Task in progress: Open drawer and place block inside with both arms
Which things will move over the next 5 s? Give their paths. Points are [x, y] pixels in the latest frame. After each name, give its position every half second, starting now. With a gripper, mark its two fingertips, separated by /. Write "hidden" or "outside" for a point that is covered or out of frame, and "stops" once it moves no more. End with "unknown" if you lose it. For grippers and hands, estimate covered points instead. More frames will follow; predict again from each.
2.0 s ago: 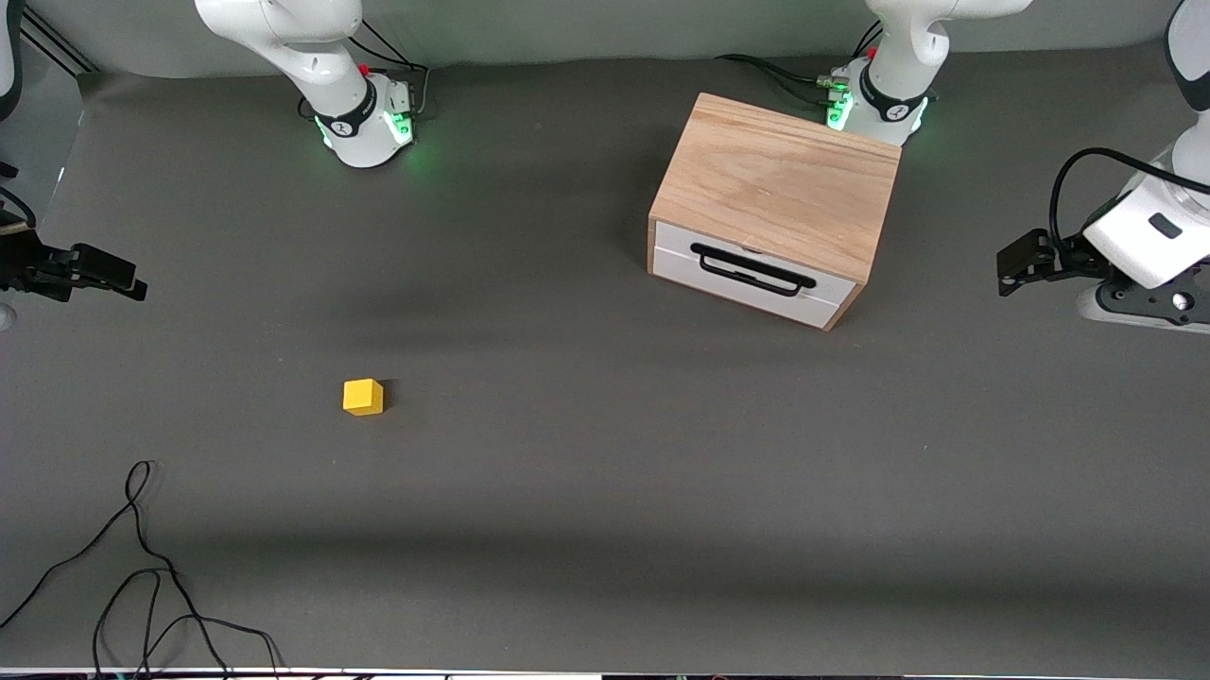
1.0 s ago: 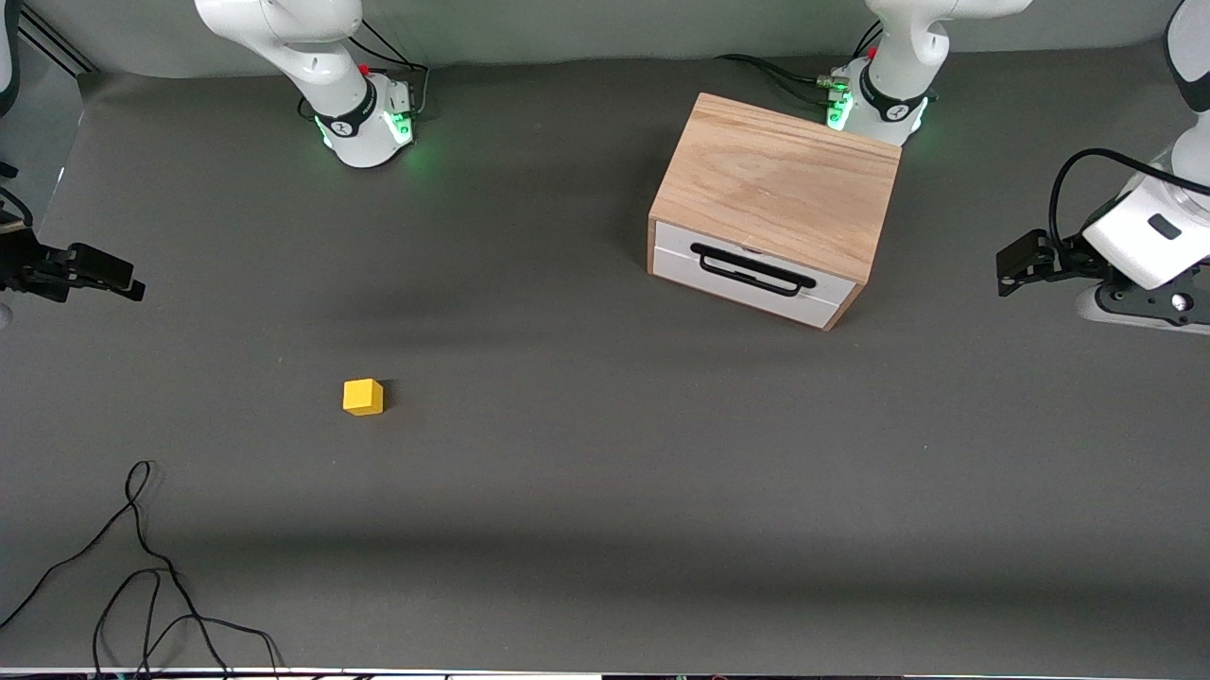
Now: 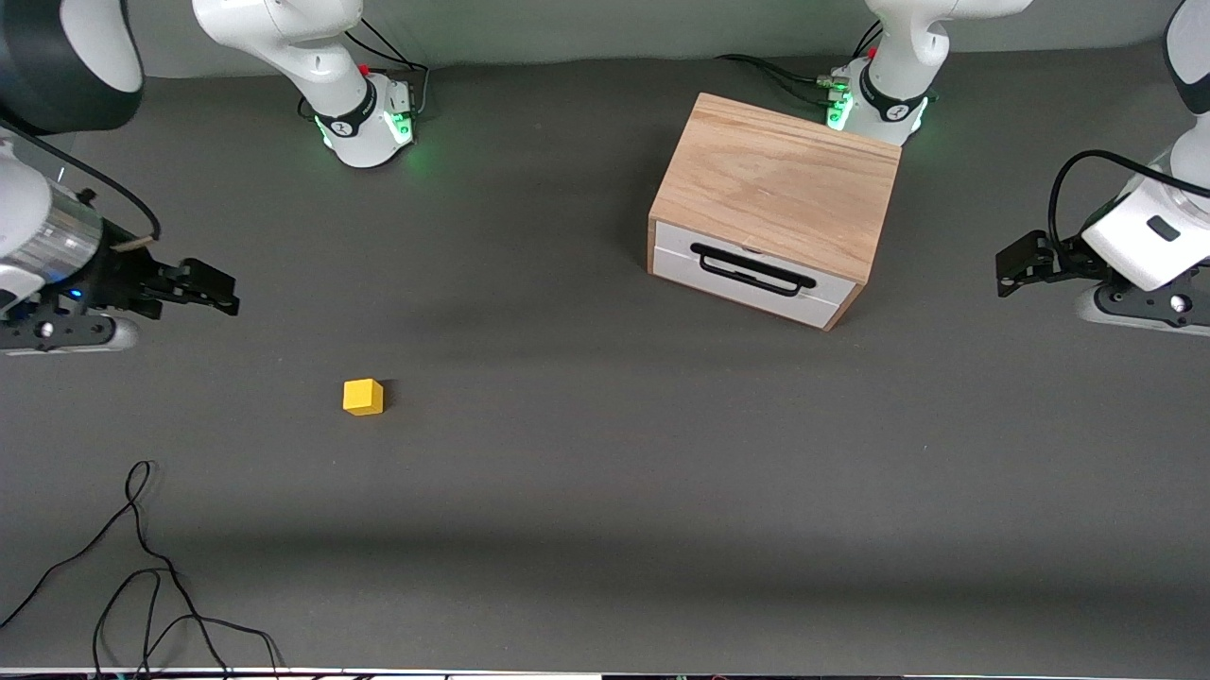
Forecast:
yellow block: [363, 397] [363, 397] [363, 397] [363, 397] [363, 397] [363, 397] [363, 397] [351, 395] [303, 380] [249, 343] [236, 334]
robot's left gripper: [1004, 290]/[1088, 299] [1003, 291]/[1087, 300] [1002, 292]/[1080, 301] [969, 297]/[1029, 302] [861, 323]/[906, 304] [764, 350]/[809, 311] [752, 351]/[782, 303] [744, 339]/[771, 294] [738, 331]/[764, 285] [738, 319]/[765, 273] [733, 333]/[759, 288]
robot's right gripper: [163, 312]/[234, 309] [227, 354]/[294, 351] [283, 394]/[341, 393] [311, 398]/[363, 398] [326, 404]/[375, 404] [334, 404]/[382, 405] [343, 406]/[378, 406] [344, 408]/[372, 408] [276, 394]/[309, 394] [220, 349]/[257, 351] [214, 346]/[252, 347]

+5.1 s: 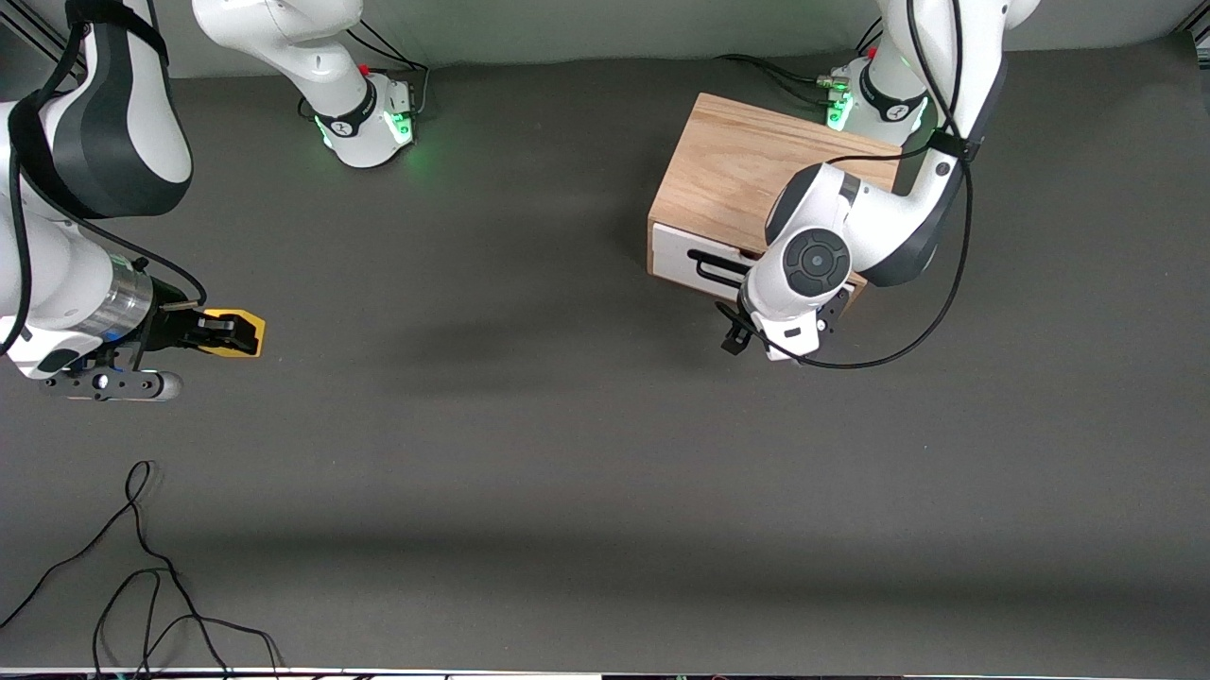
yellow block: [236, 334] [236, 334] [236, 334] [236, 334] [236, 333] [238, 324] [250, 318] [254, 312] [248, 306] [358, 283] [490, 281]
white-fronted wooden drawer with black handle: [768, 232] [760, 253] [755, 264] [751, 276] [751, 276] [750, 277] stops
robot's left gripper: [732, 337]/[757, 292] [726, 364]/[753, 319] [722, 378]/[748, 333] [724, 390]/[753, 344] [731, 380]/[761, 333] [724, 393]/[752, 348] [723, 405]/[752, 359] [737, 393]/[773, 345] [850, 302]/[917, 272] [943, 287]/[1021, 278] [985, 283]/[1068, 284]
robot's right gripper: [214, 346]/[252, 347] [214, 346]/[251, 347] [214, 346]/[251, 347] [214, 346]/[251, 347] [213, 345]/[251, 346] [217, 336]/[256, 336] [239, 329]/[278, 328] [234, 326]/[274, 325] [219, 322]/[258, 322] [337, 289]/[377, 292] [471, 279]/[508, 288]

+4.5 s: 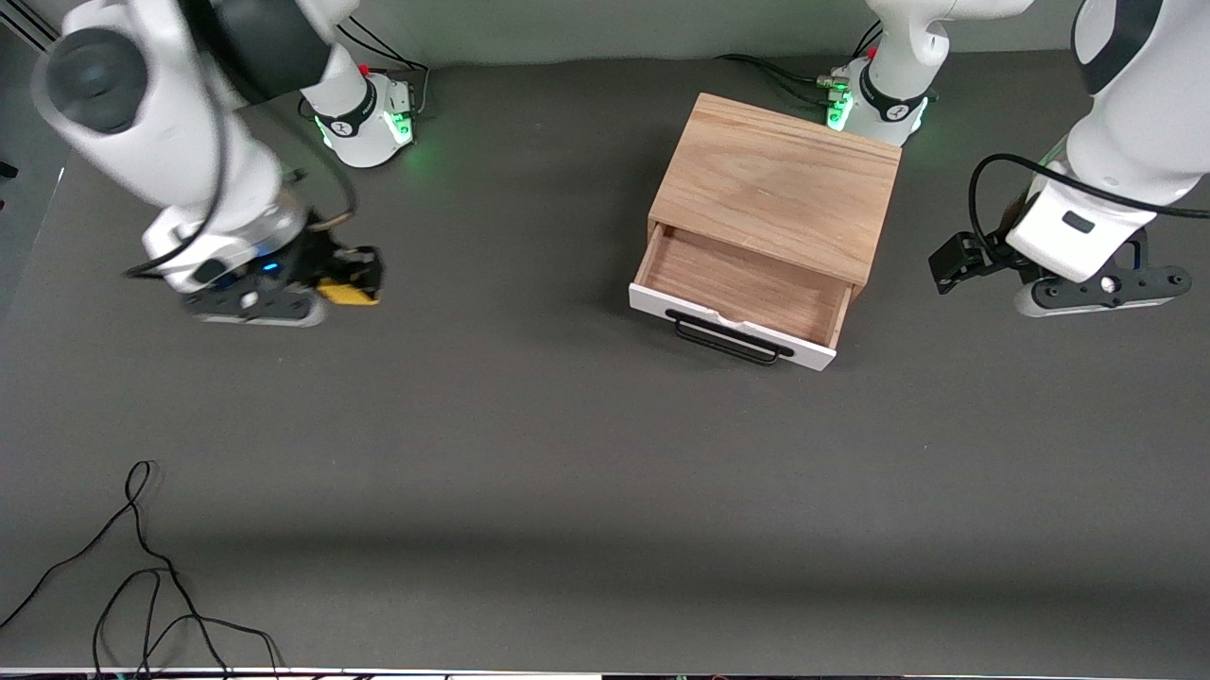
yellow block: [350, 283] [482, 281] [592, 279] [630, 279] [669, 278] [696, 278] stops
robot's left gripper: [942, 287]/[1020, 277] [984, 282]/[1066, 284] [992, 291]/[1076, 294] stops
robot's right gripper: [329, 292]/[369, 294] [462, 279]/[500, 287] [596, 279]/[631, 291] [662, 269]/[694, 281] [671, 277]/[701, 289] [669, 282]/[698, 294] [663, 278]/[710, 296] [657, 246]/[711, 269] [557, 225]/[619, 253] [350, 256]/[417, 274] [182, 281]/[253, 285]

